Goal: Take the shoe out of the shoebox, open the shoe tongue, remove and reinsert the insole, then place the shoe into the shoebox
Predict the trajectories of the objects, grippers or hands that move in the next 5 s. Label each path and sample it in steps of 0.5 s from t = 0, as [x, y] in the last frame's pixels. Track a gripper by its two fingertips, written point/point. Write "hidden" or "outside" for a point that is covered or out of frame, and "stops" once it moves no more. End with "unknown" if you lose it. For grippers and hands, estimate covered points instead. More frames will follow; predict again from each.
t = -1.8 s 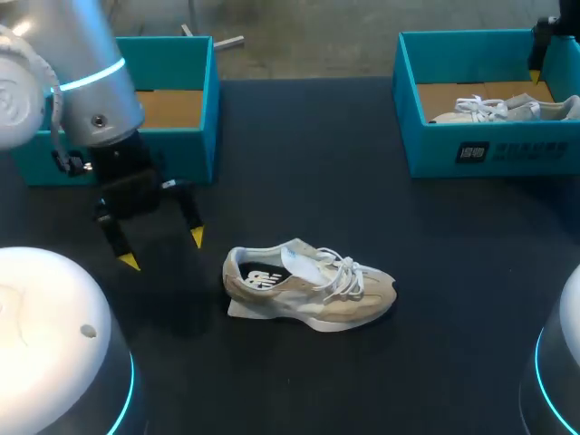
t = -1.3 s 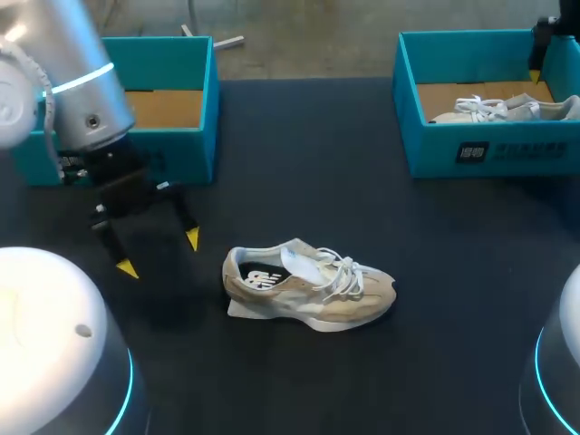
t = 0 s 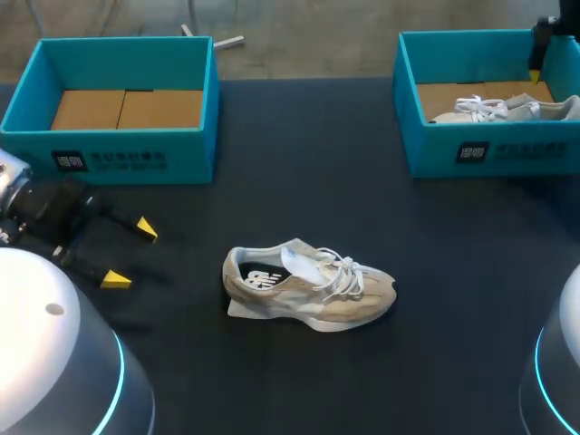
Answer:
robot's left gripper: [154, 241]/[131, 281] [154, 249]/[133, 288] [163, 260]/[146, 299] [172, 261]/[155, 299] [191, 260]/[178, 299] [195, 260]/[182, 299] [206, 261]/[197, 299] [220, 262]/[212, 299] [226, 264]/[219, 301] [234, 267]/[228, 305] [242, 265]/[237, 302]

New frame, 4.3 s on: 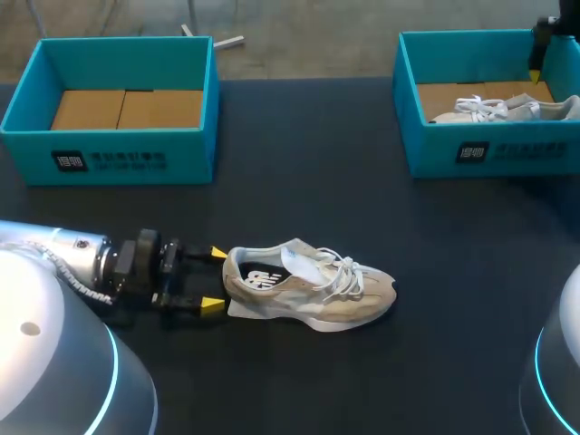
robot's left gripper: [231, 263]/[224, 301] [239, 266]/[233, 303] [238, 261]/[234, 298] [242, 261]/[235, 298] [249, 264]/[240, 300] [254, 264]/[246, 301] [259, 264]/[251, 301] [259, 264]/[251, 301] [253, 264]/[245, 300] [256, 264]/[247, 302] [262, 265]/[253, 302]

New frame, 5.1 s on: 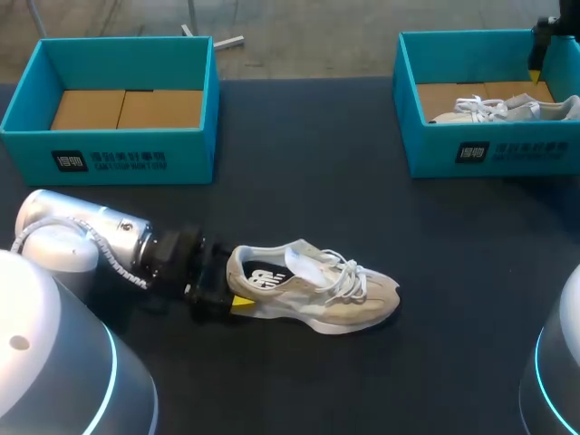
robot's left gripper: [263, 266]/[254, 302] [269, 268]/[260, 304] [270, 270]/[261, 305] [270, 271]/[260, 305] [270, 271]/[260, 305] [270, 271]/[260, 305] [270, 271]/[260, 305] [270, 270]/[260, 304] [267, 273]/[260, 308] [266, 277]/[261, 312] [266, 277]/[262, 313]
robot's right gripper: [538, 83]/outside [538, 83]/outside [538, 83]/outside [538, 83]/outside [536, 82]/outside [489, 92]/[543, 99] [472, 106]/[525, 116] [472, 106]/[526, 117] [472, 106]/[526, 117] [443, 125]/[496, 136] [426, 146]/[480, 159]

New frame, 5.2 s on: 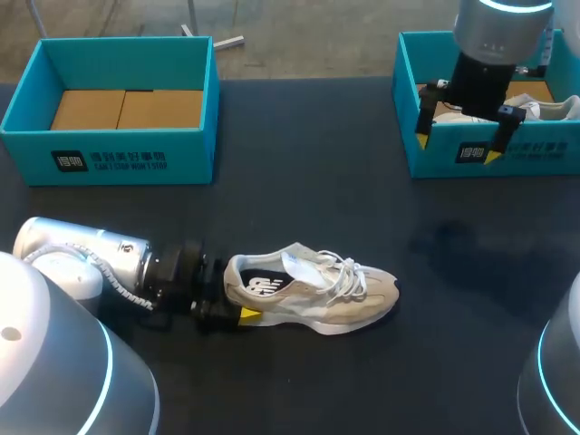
robot's right gripper: [427, 146]/[481, 159] [403, 168]/[458, 181] [341, 199]/[396, 215] [343, 200]/[397, 216] [307, 237]/[362, 248] [290, 254]/[344, 259] [262, 254]/[315, 255] [246, 262]/[298, 258] [255, 268]/[305, 256] [268, 273]/[316, 257] [282, 270]/[329, 257]

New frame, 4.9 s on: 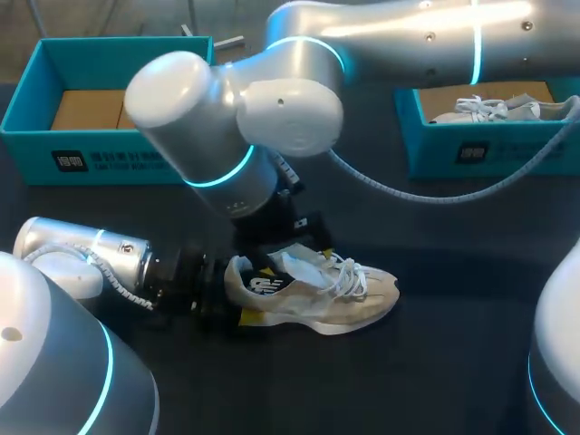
robot's right gripper: [279, 271]/[326, 257] [289, 270]/[337, 259] [302, 268]/[328, 263] [296, 265]/[319, 261] [298, 262]/[320, 258] [314, 258]/[326, 256] [323, 260]/[325, 260] [352, 267]/[353, 267] [387, 278]/[388, 279] [378, 273]/[391, 283] [373, 258]/[395, 270]

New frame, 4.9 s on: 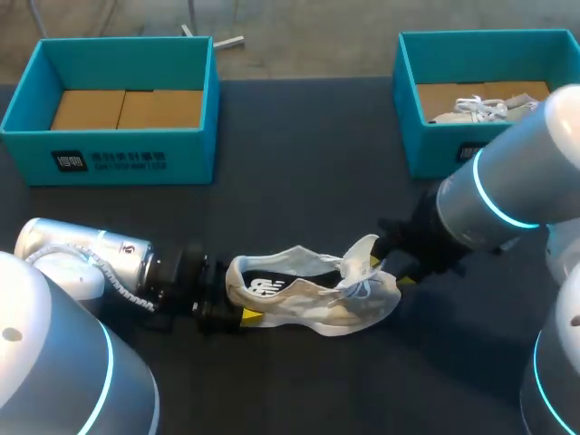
robot's right gripper: [374, 264]/[395, 276] [344, 239]/[370, 247] [316, 243]/[318, 243] [285, 252]/[285, 252] [277, 260]/[277, 260] [268, 265]/[268, 265] [274, 267]/[274, 267] [265, 272]/[265, 272] [276, 279]/[276, 279] [294, 280]/[294, 280] [302, 277]/[302, 277]

